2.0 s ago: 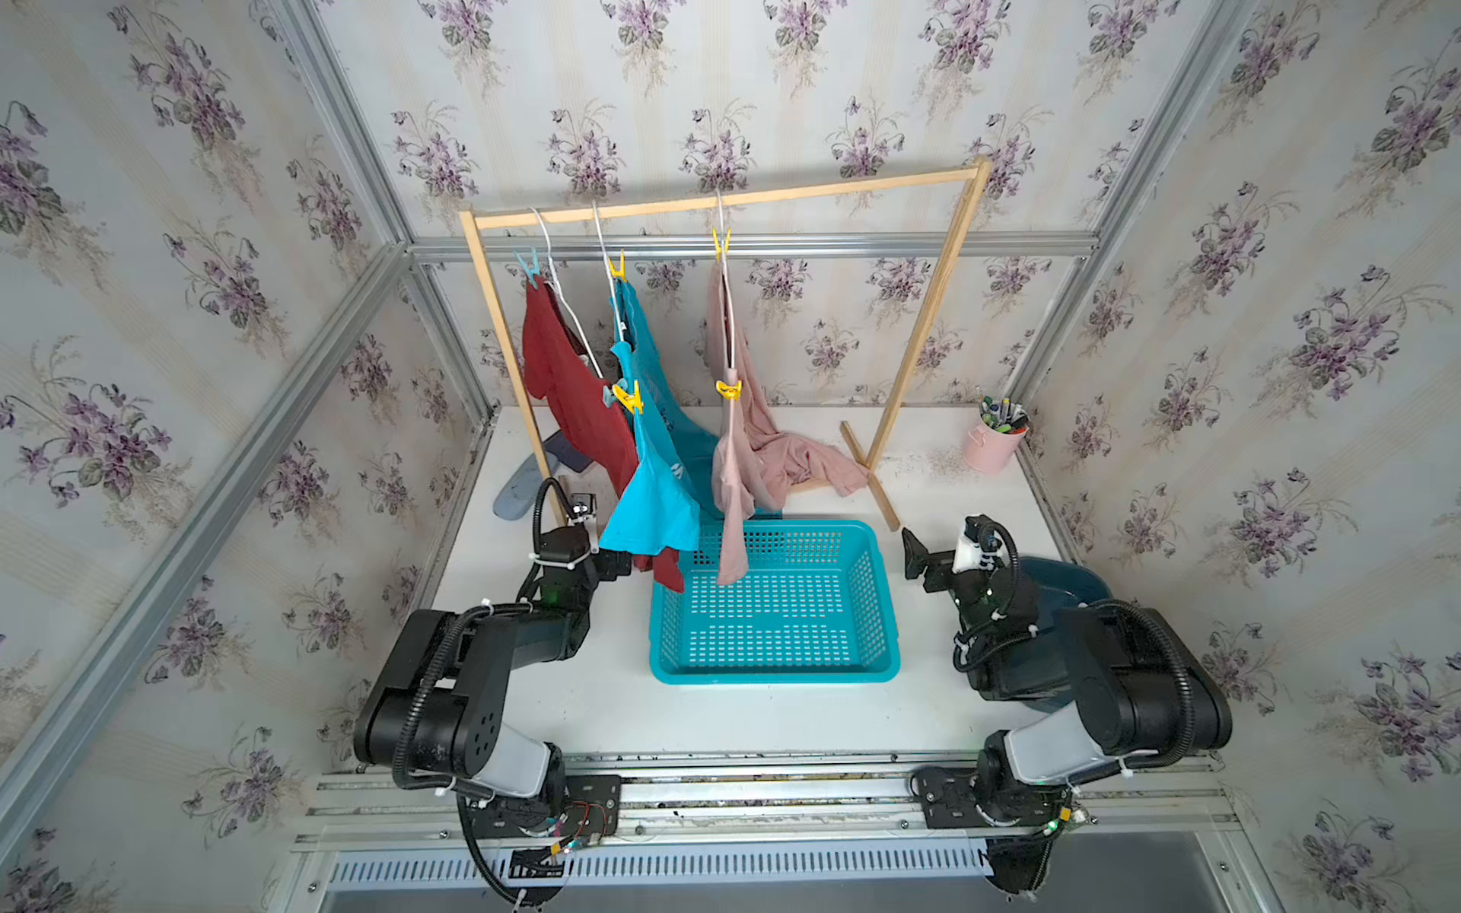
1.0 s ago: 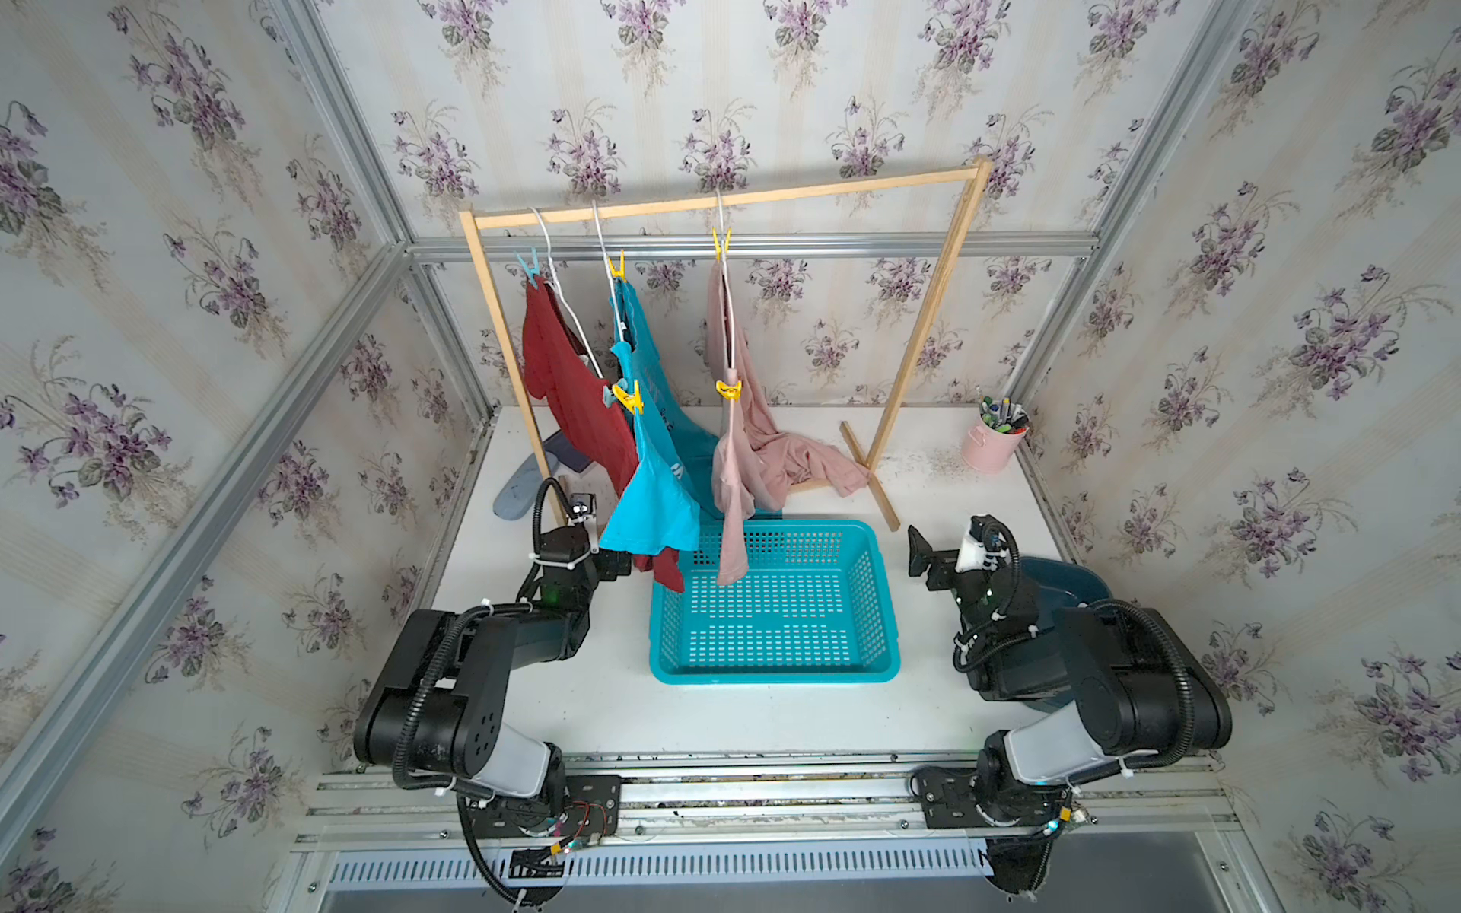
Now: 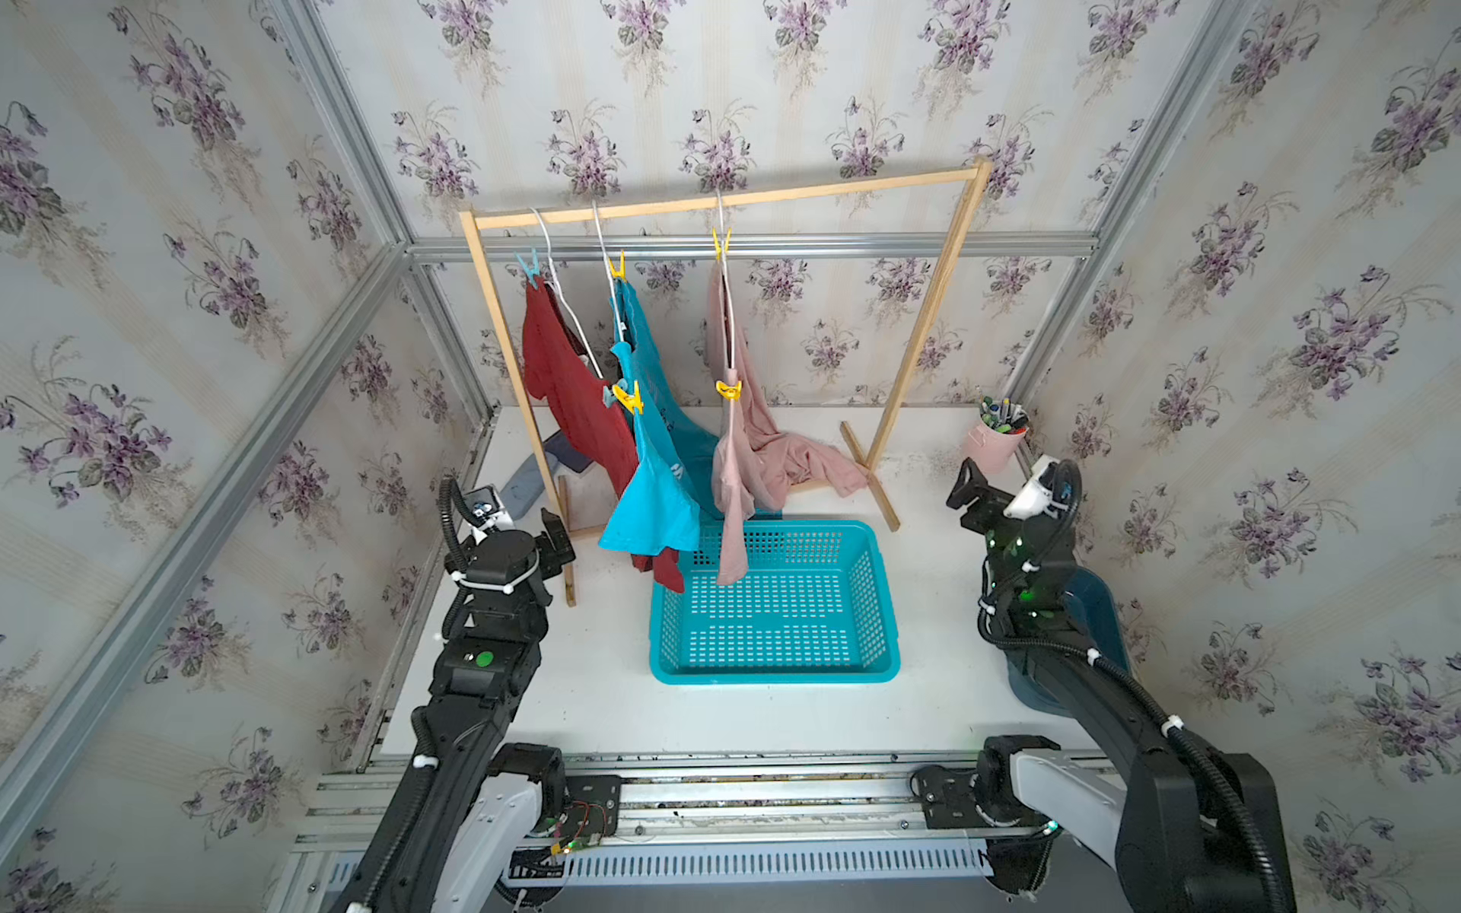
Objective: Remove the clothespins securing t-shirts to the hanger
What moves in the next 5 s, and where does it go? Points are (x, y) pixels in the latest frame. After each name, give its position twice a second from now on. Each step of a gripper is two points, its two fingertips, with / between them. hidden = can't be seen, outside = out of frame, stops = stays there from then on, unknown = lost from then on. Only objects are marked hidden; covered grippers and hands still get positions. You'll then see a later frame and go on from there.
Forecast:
pink t-shirt: (760, 450) (760, 450) (760, 450) (760, 450) (760, 450) (760, 450) (760, 449) (761, 439) (762, 419) stops
white wire hanger: (726, 299) (726, 299) (726, 299) (726, 299) (726, 299) (726, 299) (727, 299) (730, 296) (734, 289) (735, 288) (744, 275)
yellow clothespin: (721, 244) (721, 244) (721, 244) (721, 244) (721, 244) (721, 244) (722, 243) (737, 240) (772, 236) (788, 235) (825, 210)
yellow clothespin: (728, 390) (728, 390) (728, 390) (728, 390) (728, 390) (728, 390) (728, 390) (721, 390) (704, 388) (683, 404) (680, 416)
robot's left gripper: (473, 534)/(541, 510) (457, 453)/(538, 435) (587, 387)/(663, 403) (625, 386)/(698, 410) (705, 320)/(756, 331) (721, 320)/(758, 325) (722, 323)/(751, 327) (727, 336)/(741, 337) (733, 331)/(734, 331) (727, 337)/(728, 337) (719, 345)/(719, 345)
robot's right gripper: (967, 461)/(1022, 483) (827, 394)/(881, 398) (745, 283)/(800, 283) (718, 320)/(774, 315) (773, 314)/(837, 310) (837, 333)/(903, 331) (886, 410)/(955, 404) (881, 433)/(945, 431) (891, 422)/(953, 423) stops

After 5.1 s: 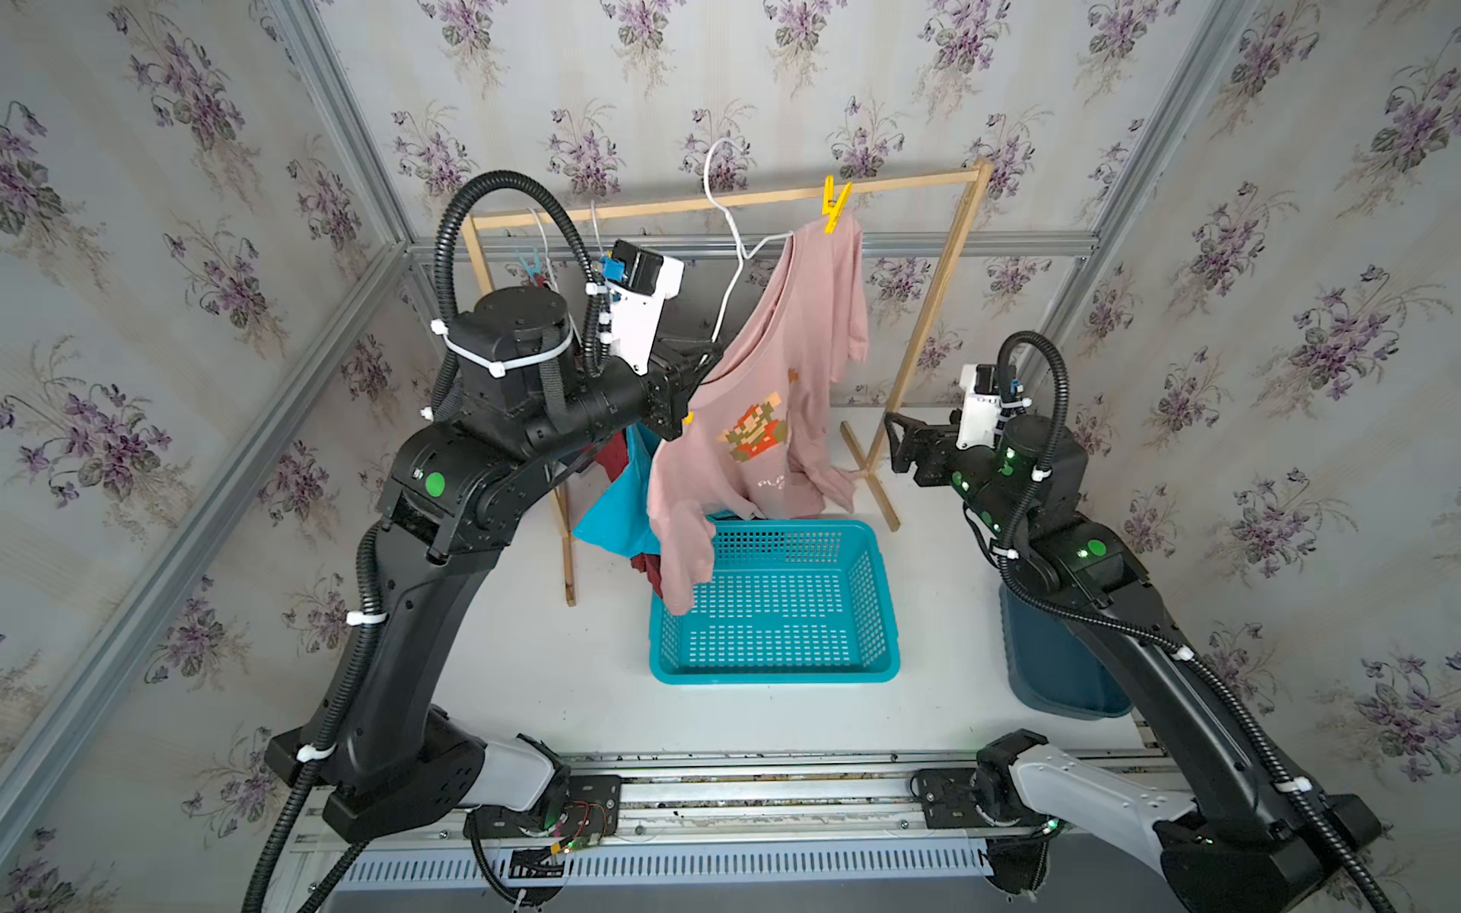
pink t-shirt: (762, 415) (785, 390) (808, 365) (808, 350) (808, 364) (808, 392) (766, 494) (763, 546) (773, 571) (759, 579) (762, 583)
white wire hanger: (746, 272) (727, 233) (708, 194) (702, 179) (695, 188) (690, 208) (750, 340) (788, 420) (777, 460) (769, 476) (766, 486)
yellow clothespin: (833, 203) (875, 127) (918, 50) (923, 31) (925, 37) (917, 58) (890, 272) (920, 395) (896, 446) (882, 466) (884, 479)
yellow clothespin: (680, 418) (649, 418) (619, 418) (613, 416) (609, 430) (604, 450) (643, 482) (668, 512) (660, 546) (656, 554) (652, 560)
robot's left gripper: (723, 342)/(723, 343) (719, 347)/(719, 348) (674, 319)/(674, 320) (664, 308)/(665, 309) (653, 314)/(654, 315) (653, 334)/(653, 335) (705, 414)/(706, 414) (739, 459)/(739, 460) (723, 504)/(723, 505) (718, 516)/(718, 517) (713, 523)/(713, 524)
robot's right gripper: (891, 416)/(951, 415) (905, 419)/(965, 418) (923, 426)/(983, 421) (925, 436)/(987, 429) (931, 442)/(993, 435) (933, 449)/(994, 441) (903, 485)/(958, 473) (870, 516)/(913, 486) (863, 541)/(880, 494) (860, 512)/(881, 465) (896, 503)/(905, 473)

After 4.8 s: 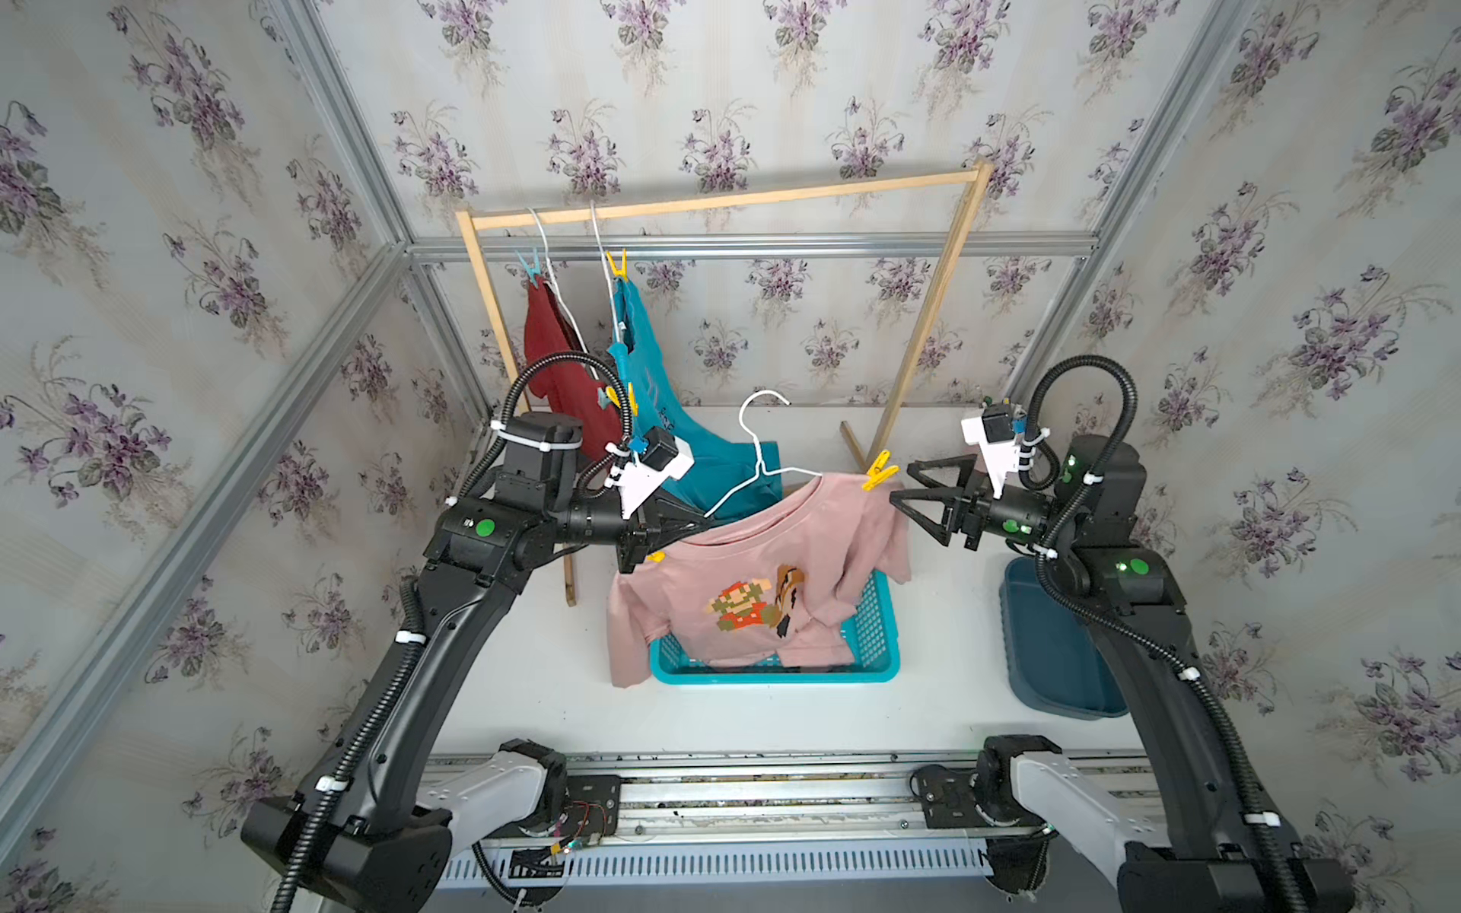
white wire hanger: (765, 482) (767, 493) (769, 495) (769, 499) (767, 500) (762, 493) (757, 490) (753, 488) (770, 497) (777, 508) (780, 514)
yellow clothespin: (879, 472) (893, 488) (895, 491) (893, 510) (891, 520) (897, 504) (920, 492) (954, 491) hidden (1025, 623) (1023, 622)
robot's right gripper: (892, 495)/(907, 470) (899, 505)/(898, 468) (895, 497)/(891, 478) (893, 492)/(893, 490) (892, 495)/(892, 492) (900, 474)/(900, 471) (909, 458)/(909, 455) (965, 465)/(968, 465) (1057, 568)/(1060, 570) (1042, 594)/(1059, 608) (1001, 574)/(1030, 602)

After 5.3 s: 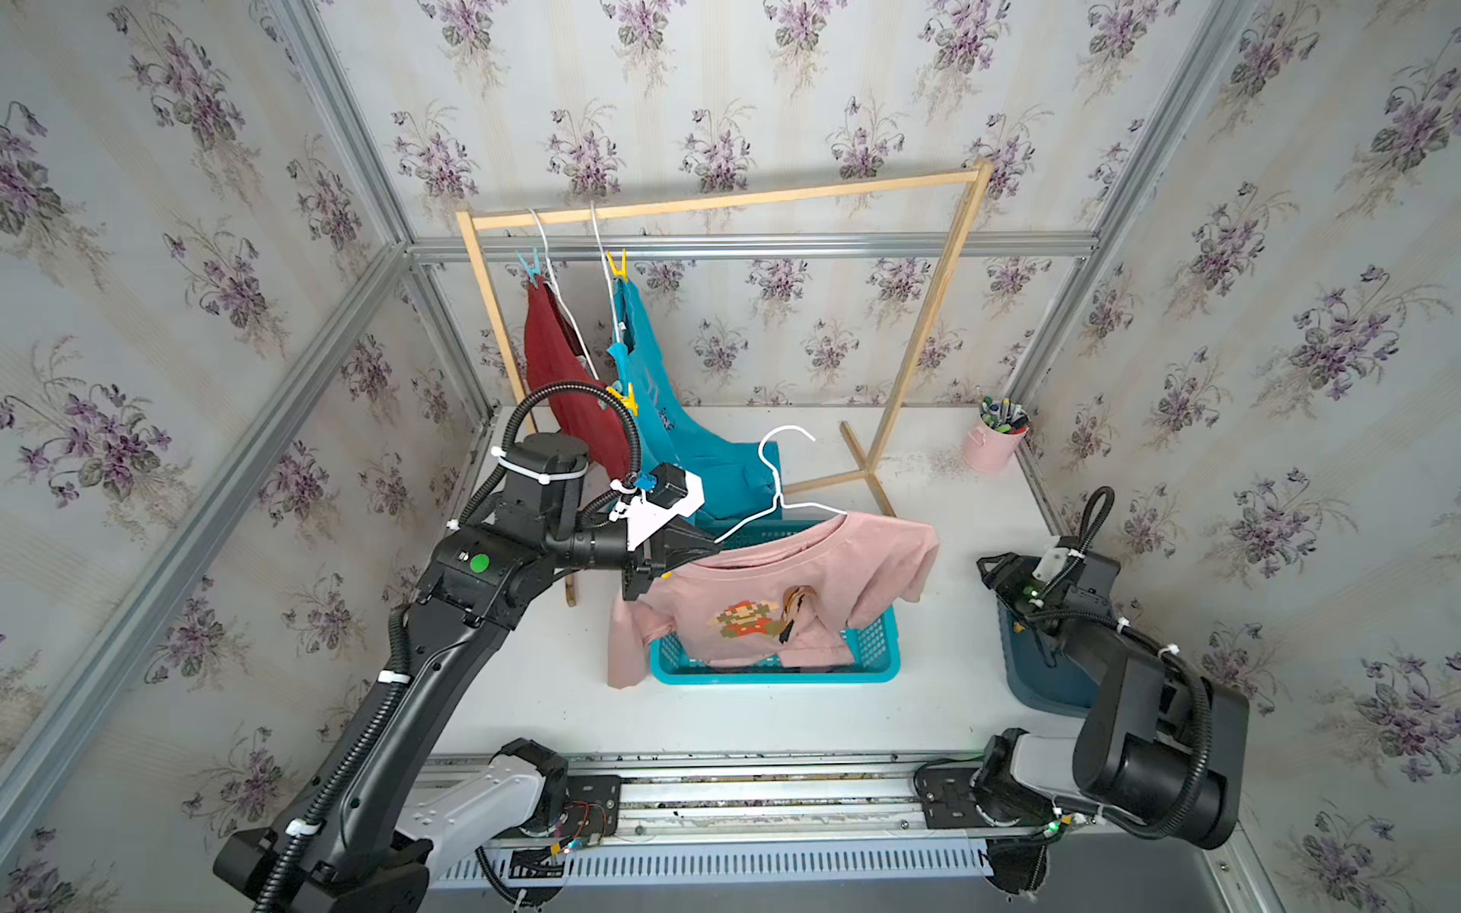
pink t-shirt: (769, 593) (769, 591) (774, 595) (779, 599) (789, 577) (813, 564) (808, 574) (782, 582) (756, 591) (763, 607) (775, 614)
white wire hanger: (781, 514) (783, 509) (805, 513) (827, 517) (850, 480) (859, 464) (830, 480) (786, 495) (742, 511) (786, 527) (806, 541)
yellow clothespin: (1020, 621) (977, 591) (974, 589) (971, 587) (970, 587) hidden hidden hidden (970, 587) hidden hidden
dark blue plastic bin: (1062, 637) (1016, 603) stops
robot's left gripper: (725, 542)/(725, 543) (727, 538)/(728, 538) (740, 530)/(740, 531) (748, 533)/(748, 534) (787, 505)/(788, 506) (820, 483)/(821, 484) (737, 505)/(737, 505) (684, 522)/(684, 523) (693, 545)/(693, 545) (741, 556)/(741, 557) (748, 552)/(748, 556)
robot's right gripper: (981, 562)/(1001, 585) (938, 529)/(956, 545) (945, 491)/(968, 500) (842, 489)/(860, 462) (860, 490)/(884, 452) (895, 486)/(924, 443) (872, 474)/(902, 438) (851, 458)/(882, 432) (815, 484)/(838, 450) (795, 520)/(812, 490) (785, 517)/(787, 512)

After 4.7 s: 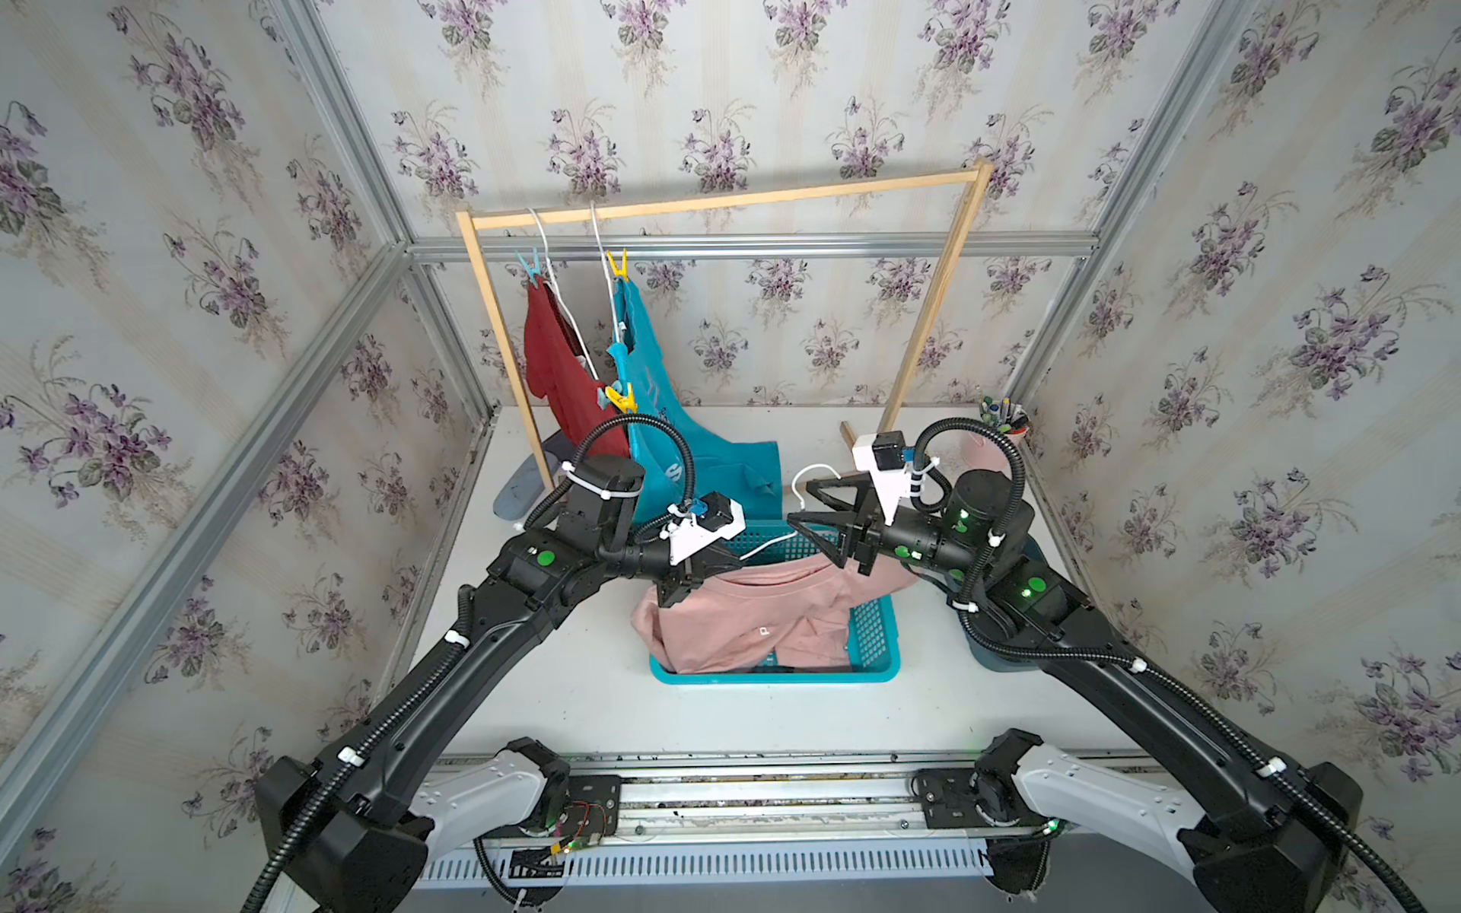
white wire hanger: (806, 534) (806, 546) (818, 540) (826, 546) (831, 557) (829, 553) (829, 552) (823, 543) (805, 545) (787, 547) (789, 546)
yellow clothespin: hidden hidden (694, 541) (696, 557) (699, 580) (697, 576) (699, 582) (687, 576) (681, 575) (682, 579) (697, 575)
robot's left gripper: (748, 556)/(748, 557) (743, 543)/(748, 571) (703, 500)/(724, 568) (691, 527)/(703, 591) (696, 552)/(702, 592) (703, 557)/(706, 586) (704, 569)/(705, 578) (692, 562)/(694, 572) stops
robot's right gripper: (790, 516)/(806, 488) (785, 531)/(786, 528) (805, 521)/(805, 518) (820, 541)/(819, 539) (823, 546)/(822, 543) (820, 541)/(819, 539) (818, 540)/(817, 537) (814, 529)/(813, 527) (797, 526)/(797, 524) (764, 540)/(765, 535) (772, 533)/(788, 508)

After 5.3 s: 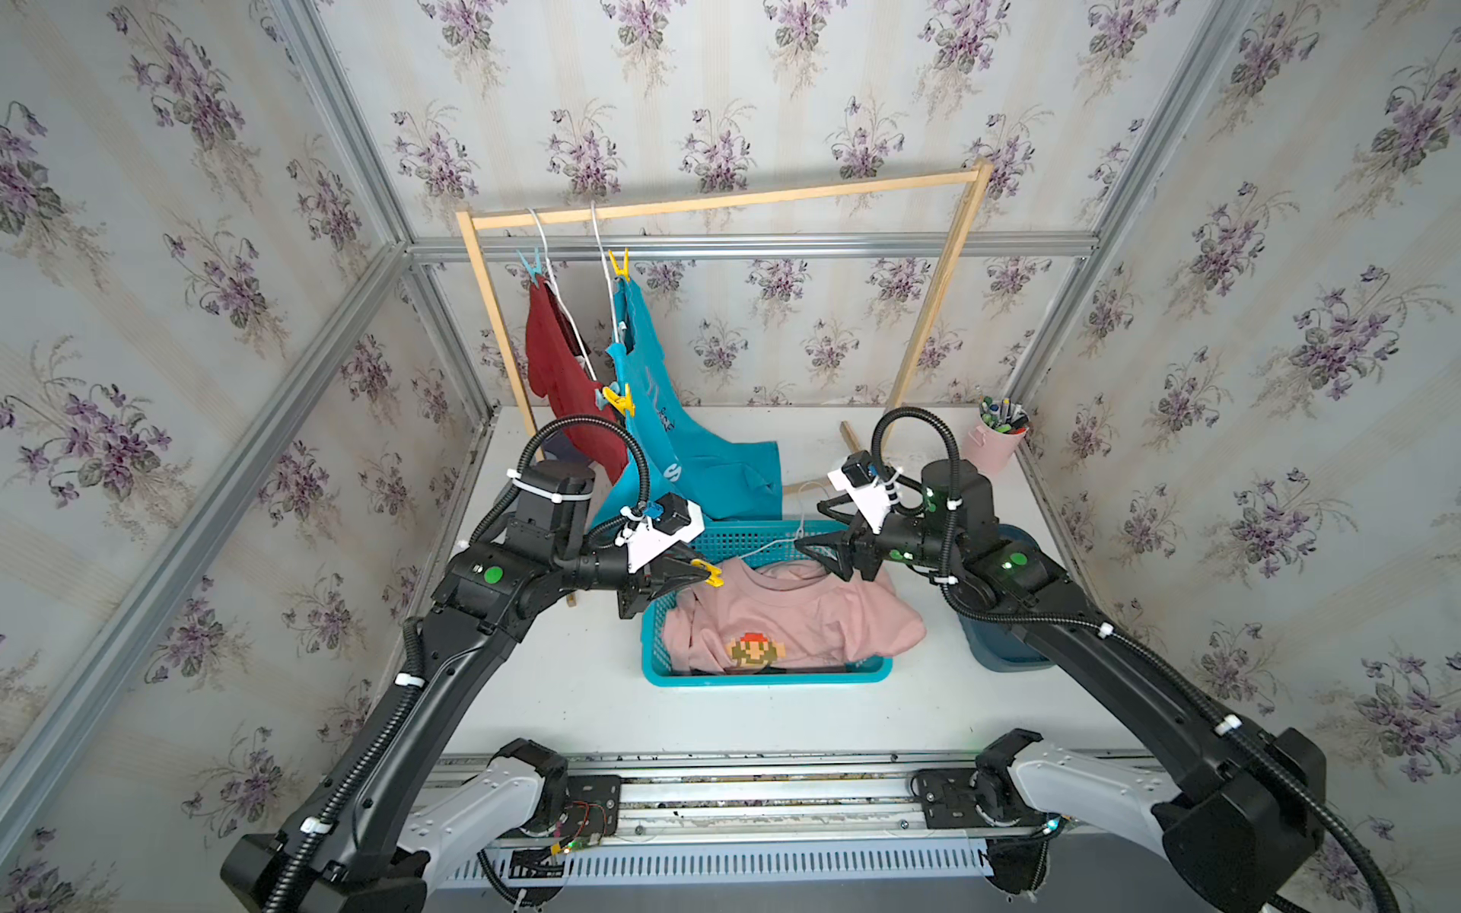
yellow clothespin: (708, 571) (721, 561) (723, 560) (719, 554) (715, 549) (717, 557) (855, 521) (947, 498) hidden (993, 612) (993, 612)
robot's left gripper: (711, 557)/(714, 568) (724, 548)/(725, 559) (725, 549)/(727, 561) (728, 544)/(730, 556) (728, 536)/(732, 562) (722, 516)/(734, 582) (705, 504)/(725, 574) (711, 505)/(729, 575) (712, 517)/(727, 591) (710, 519)/(725, 594) (729, 507)/(758, 563)
robot's right gripper: (796, 543)/(817, 509) (751, 587)/(750, 531) (722, 584)/(718, 542) (716, 576)/(715, 560) (715, 575)/(714, 565) (719, 577)/(718, 568) (811, 517)/(816, 511) (990, 522)/(998, 525) (981, 582)/(999, 593) (977, 558)/(1006, 575) (863, 491)/(883, 493)

